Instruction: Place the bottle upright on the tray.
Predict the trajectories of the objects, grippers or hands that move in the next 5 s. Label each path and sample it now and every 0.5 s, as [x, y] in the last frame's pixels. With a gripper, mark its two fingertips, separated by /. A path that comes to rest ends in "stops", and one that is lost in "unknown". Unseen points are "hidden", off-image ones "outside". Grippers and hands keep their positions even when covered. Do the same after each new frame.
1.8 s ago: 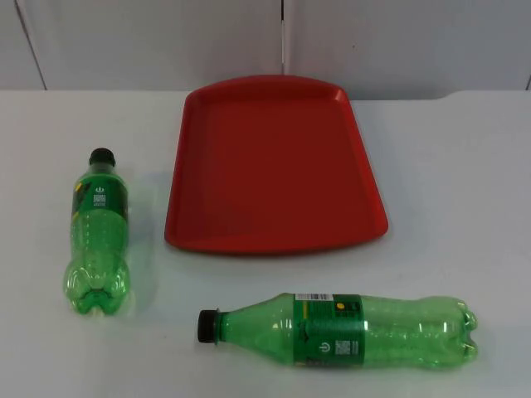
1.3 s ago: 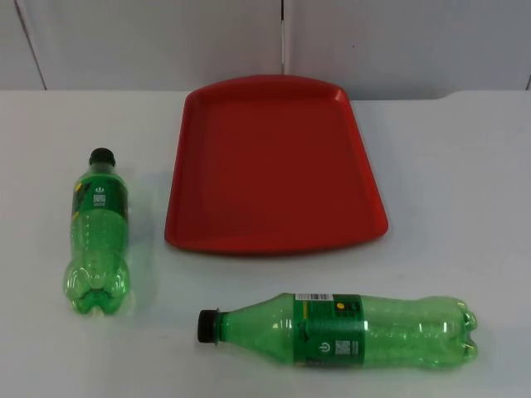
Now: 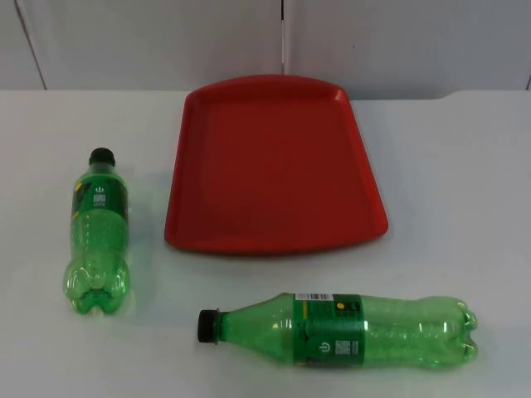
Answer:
robot's left gripper: outside outside outside [8, 86]/[92, 65] [22, 151]/[102, 132] [56, 188]/[133, 176] [71, 218]/[144, 205] [80, 231]/[150, 220] [81, 229]/[151, 221] [86, 228]/[146, 222] [97, 226]/[134, 223]

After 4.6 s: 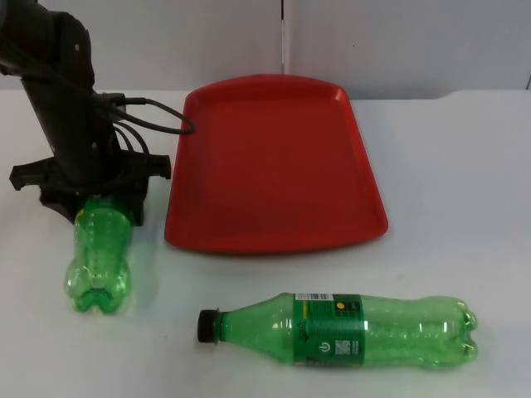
green plastic soda bottle: [103, 230] [103, 229] [103, 215] [89, 126] [76, 17] hidden hidden hidden [256, 3] [252, 27] [248, 52]
robot's left gripper: [93, 227]/[138, 222] [97, 227]/[134, 223] [96, 222]/[134, 217] [85, 124]/[126, 119] outside outside outside outside outside outside [238, 37]/[268, 45]

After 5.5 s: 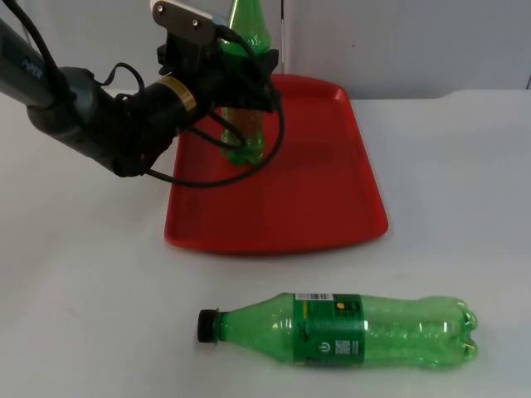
robot's left gripper: [245, 46]/[274, 57] [247, 48]/[276, 59] [247, 50]/[288, 70] [245, 50]/[293, 74] [242, 63]/[292, 89] [239, 69]/[289, 94] [197, 87]/[250, 110] [168, 88]/[228, 116] [70, 12]/[151, 36] outside outside

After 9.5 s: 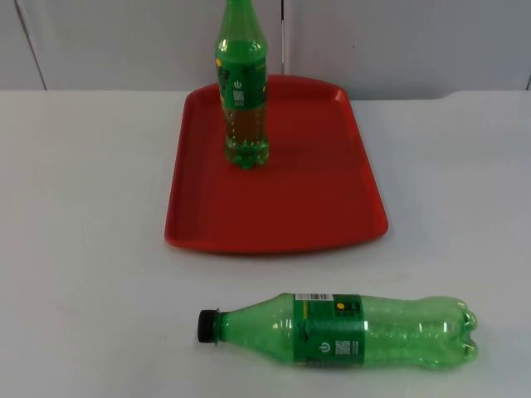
robot's right gripper: outside outside outside outside outside [406, 119]/[437, 74] [337, 196]/[343, 135] [352, 287]/[342, 214] [336, 298]/[327, 223] [326, 374]/[311, 296] [301, 386]/[293, 309]

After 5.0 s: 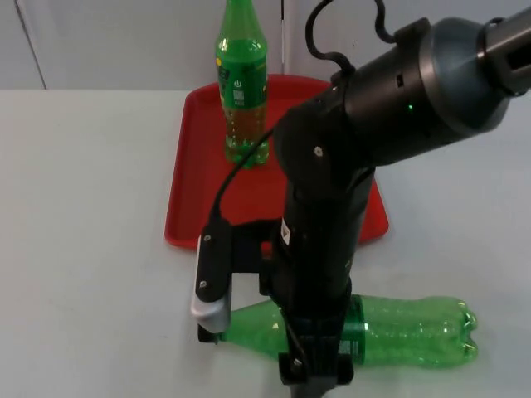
green plastic soda bottle: [344, 331] [344, 331] [342, 326] [335, 299] [328, 273] [320, 200] [363, 57] [369, 17] [339, 85] [315, 114] [315, 114]
robot's right gripper: [301, 386]/[293, 309] [295, 384]/[288, 307] [295, 388]/[290, 326] [298, 378]/[293, 331] [290, 301]/[286, 253] [302, 206]/[301, 156] [345, 28]/outside outside [314, 80]/[347, 63] [293, 103]/[327, 87] [293, 104]/[327, 88]

